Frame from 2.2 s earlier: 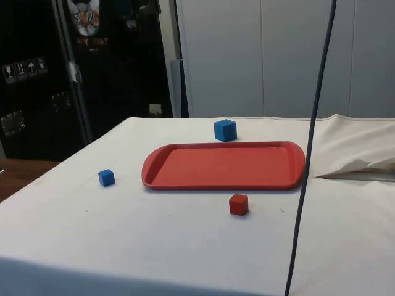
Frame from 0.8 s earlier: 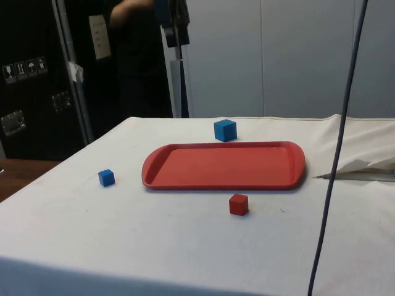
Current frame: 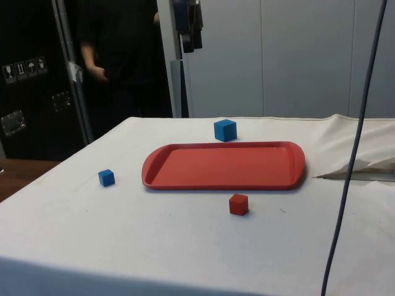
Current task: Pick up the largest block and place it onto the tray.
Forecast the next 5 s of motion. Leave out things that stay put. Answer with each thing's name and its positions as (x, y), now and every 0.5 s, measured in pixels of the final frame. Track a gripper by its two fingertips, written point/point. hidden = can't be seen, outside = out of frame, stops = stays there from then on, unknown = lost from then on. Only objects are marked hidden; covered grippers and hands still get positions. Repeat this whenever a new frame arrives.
robot gripper: (189, 52)/(197, 48) (196, 55)/(202, 50) (203, 58)/(207, 51) (209, 64)/(211, 55) (212, 78)/(213, 69) (215, 92)/(216, 82) (220, 105)/(219, 94) (226, 117)/(223, 105) (230, 124)/(225, 112) (232, 128)/(224, 116) (230, 130)/(222, 119)

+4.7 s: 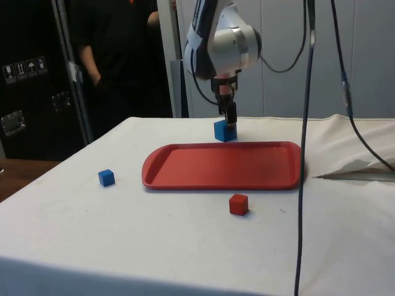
large blue cube: (225, 131) (223, 130) (221, 128) (218, 123) (213, 116) (209, 115) (207, 120) (204, 128) (211, 143) (220, 155) (220, 158)
robot gripper: (232, 128)/(223, 117) (229, 132)/(221, 120) (227, 133)/(220, 123) (224, 129)/(217, 120) (219, 121)/(212, 112) (216, 119)/(208, 110) (213, 125)/(205, 115) (211, 132)/(203, 122) (218, 148)/(209, 136) (227, 159)/(216, 147) (228, 161)/(215, 147)

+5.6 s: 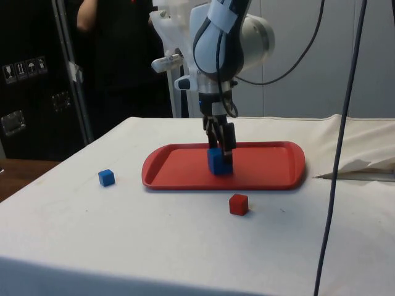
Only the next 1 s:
robot gripper: (228, 163)/(214, 147) (212, 152)/(199, 139) (193, 141)/(181, 130)

